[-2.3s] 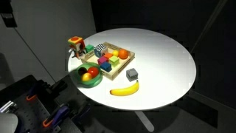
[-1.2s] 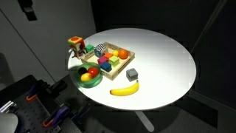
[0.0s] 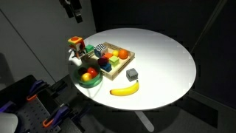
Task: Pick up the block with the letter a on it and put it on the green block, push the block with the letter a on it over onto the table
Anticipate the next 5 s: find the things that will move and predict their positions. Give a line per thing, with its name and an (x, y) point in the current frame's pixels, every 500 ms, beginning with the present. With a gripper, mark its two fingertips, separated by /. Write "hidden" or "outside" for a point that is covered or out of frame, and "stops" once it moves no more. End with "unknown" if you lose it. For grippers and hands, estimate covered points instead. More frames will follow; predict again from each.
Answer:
gripper: (80, 23)/(72, 18) (84, 24)/(76, 20) (84, 25)/(76, 21) (86, 35)/(78, 31) (89, 39)/(81, 35) (92, 41)/(84, 36) (96, 41)/(88, 36) (98, 44)/(90, 39) (100, 46)/(93, 42) (103, 47)/(95, 43) (103, 47)/(95, 44)

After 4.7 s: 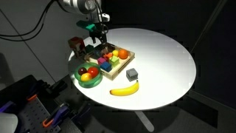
checkered letter A block: (101, 51) (101, 51) (101, 51) (101, 51) (101, 51) (101, 51) (102, 51) (102, 51) (103, 50) (100, 46) (97, 43)
gripper: (103, 47)/(95, 44) (103, 48)/(95, 44) (102, 49)/(94, 45) (102, 50)/(94, 46) (102, 51)/(95, 47) (103, 51)/(95, 48) (101, 51)/(98, 49) (100, 50)/(100, 50) (101, 49)/(100, 49) (96, 44)/(96, 44) (92, 39)/(91, 39)

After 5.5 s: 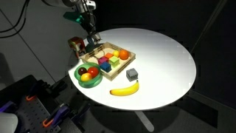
gripper: (91, 36)/(90, 36) (93, 37)/(88, 35) (95, 37)/(87, 34) (95, 37)/(87, 33) (96, 42)/(89, 37) (97, 47)/(90, 43) (96, 49)/(89, 45) (95, 51)/(89, 47) (96, 50)/(89, 46) (96, 49)/(89, 45) (98, 48)/(91, 44)

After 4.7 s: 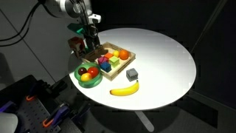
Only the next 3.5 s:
checkered letter A block: (93, 42) (94, 41) (96, 42) (98, 42) stops
gripper: (97, 49)/(90, 45) (98, 47)/(91, 43) (98, 44)/(91, 40) (96, 43)/(90, 39) (93, 40)/(86, 36) (91, 39)/(84, 35) (87, 39)/(82, 35) (84, 37)/(78, 33)

